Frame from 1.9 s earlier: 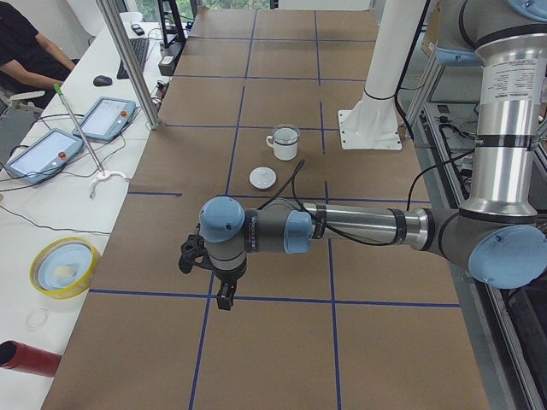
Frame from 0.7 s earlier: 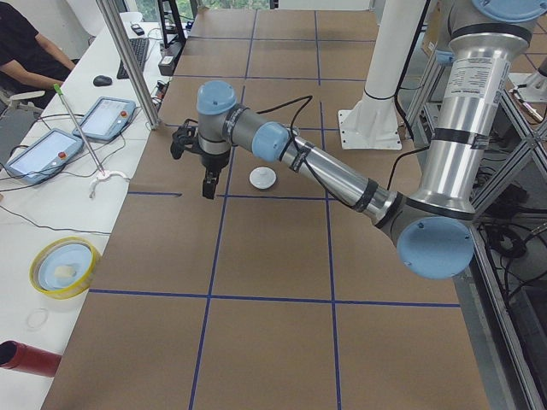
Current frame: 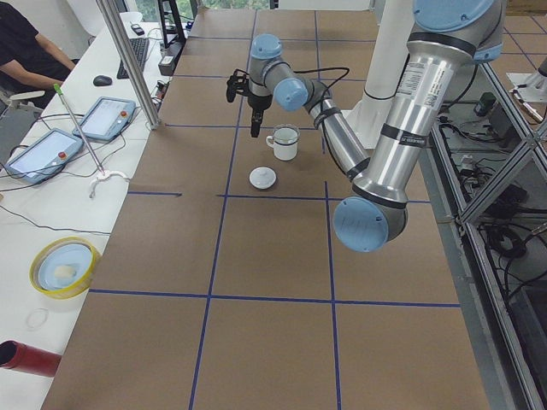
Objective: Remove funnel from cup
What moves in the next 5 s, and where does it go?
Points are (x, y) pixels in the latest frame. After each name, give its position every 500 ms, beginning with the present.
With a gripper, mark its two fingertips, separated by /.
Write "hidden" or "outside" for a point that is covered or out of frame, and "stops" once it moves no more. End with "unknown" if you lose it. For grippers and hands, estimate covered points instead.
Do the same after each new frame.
clear plastic funnel: (286, 136) (286, 136) (286, 136) (286, 136) (286, 136) (286, 136) (287, 132) (287, 127) (288, 122) (270, 109) (249, 103)
robot's left gripper: (253, 138)/(257, 118) (270, 119)/(273, 103) (275, 118)/(279, 103) (282, 124)/(284, 111) (286, 130)/(287, 117) (286, 132)/(287, 122) (286, 130)/(287, 125) (287, 126)/(287, 125) (289, 115)/(289, 115) (277, 96)/(277, 95) (241, 88)/(241, 87)

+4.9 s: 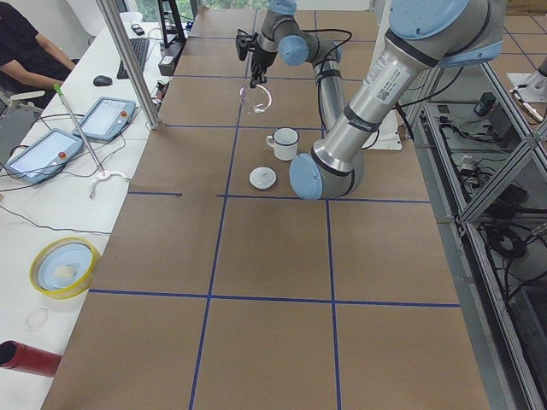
clear plastic funnel: (256, 99) (230, 114) (206, 128) (204, 145) (206, 151) (208, 155) stops
robot's left gripper: (251, 88)/(251, 87) (218, 97)/(217, 96) (198, 119)/(198, 118) (199, 136)/(199, 135) (201, 144)/(201, 143) (206, 149)/(200, 138) (214, 148)/(205, 129) (231, 148)/(224, 129) (242, 156)/(240, 138) (252, 171)/(252, 154) (255, 175)/(255, 159)

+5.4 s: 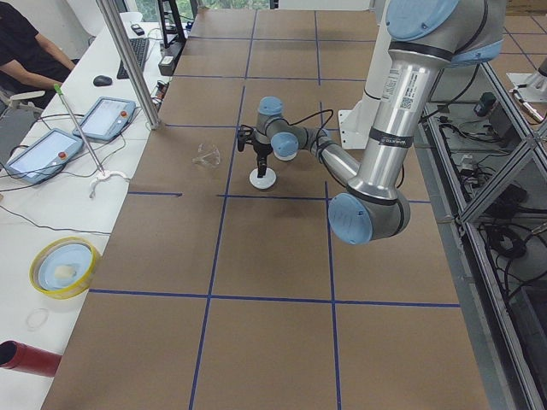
round white lid: (262, 178) (262, 178) (262, 178) (262, 179) (262, 179) (263, 178) (263, 176) (263, 175) (269, 152) (276, 133) (281, 132)
robot's left gripper: (261, 177)/(260, 162) (264, 178)/(263, 165) (264, 178)/(264, 168) (263, 179)/(264, 169) (262, 178)/(262, 169) (262, 178)/(262, 170) (262, 178)/(262, 171) (263, 171)/(263, 165) (264, 144)/(264, 138) (278, 128)/(276, 123) (285, 127)/(283, 122)

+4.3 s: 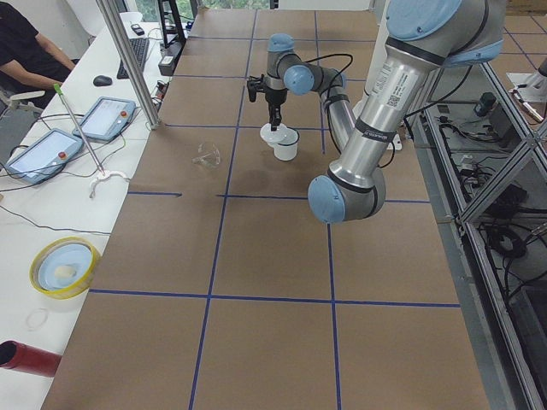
round white lid: (273, 133) (279, 133) (285, 132) (288, 132) (287, 133) (286, 133) stops
robot's left gripper: (273, 132)/(272, 126) (283, 127)/(282, 122) (287, 129)/(286, 123) (288, 130)/(287, 125) (288, 131)/(287, 126) (287, 132)/(285, 127) (287, 132)/(285, 127) (287, 131)/(285, 126) (285, 132)/(284, 126) stops

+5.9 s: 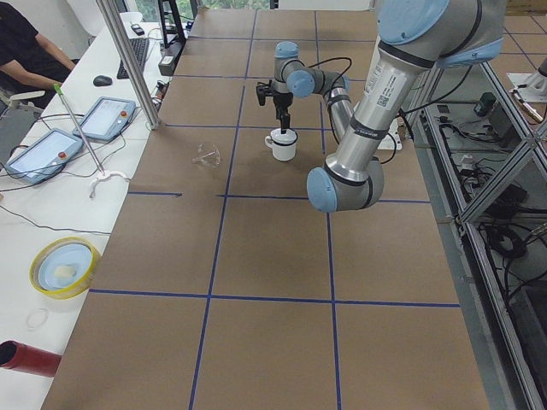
robot's left gripper: (283, 134)/(280, 120) (282, 135)/(278, 121) (280, 138)/(276, 123) (279, 140)/(276, 125) (279, 140)/(276, 126) (279, 140)/(277, 125) (263, 136)/(262, 121) (223, 141)/(228, 125) (199, 186)/(208, 166) (200, 254)/(211, 229) (214, 301)/(225, 271)

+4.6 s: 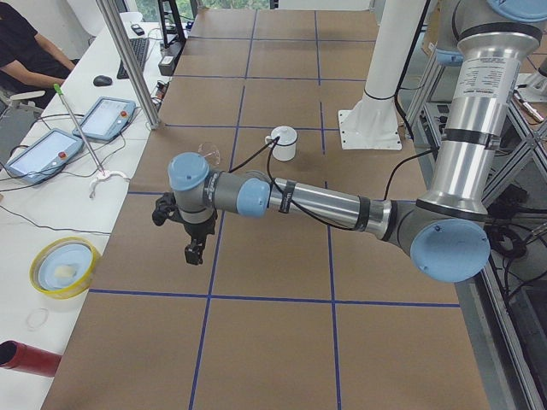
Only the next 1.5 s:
robot's left gripper: (201, 268)/(213, 241) (214, 303)/(226, 272) stops

